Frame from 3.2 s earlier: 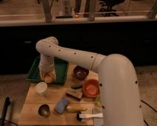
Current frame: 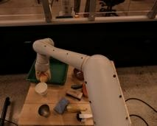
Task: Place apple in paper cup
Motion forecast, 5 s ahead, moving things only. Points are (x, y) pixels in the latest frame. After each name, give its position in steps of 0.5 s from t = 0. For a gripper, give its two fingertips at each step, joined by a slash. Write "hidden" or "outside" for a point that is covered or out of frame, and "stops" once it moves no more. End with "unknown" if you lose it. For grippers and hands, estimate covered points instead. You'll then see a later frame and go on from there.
red and yellow apple: (43, 78) (42, 79) (40, 80) (39, 81) (39, 82) (40, 84) (41, 87) stops
robot's right gripper: (41, 80)/(40, 80) (40, 81)/(39, 81) (38, 82)/(36, 82) (37, 83)/(36, 83) (40, 85)/(32, 85) (45, 85)/(27, 85) (46, 84)/(27, 84) (46, 84)/(27, 83) (47, 83)/(27, 82) stops

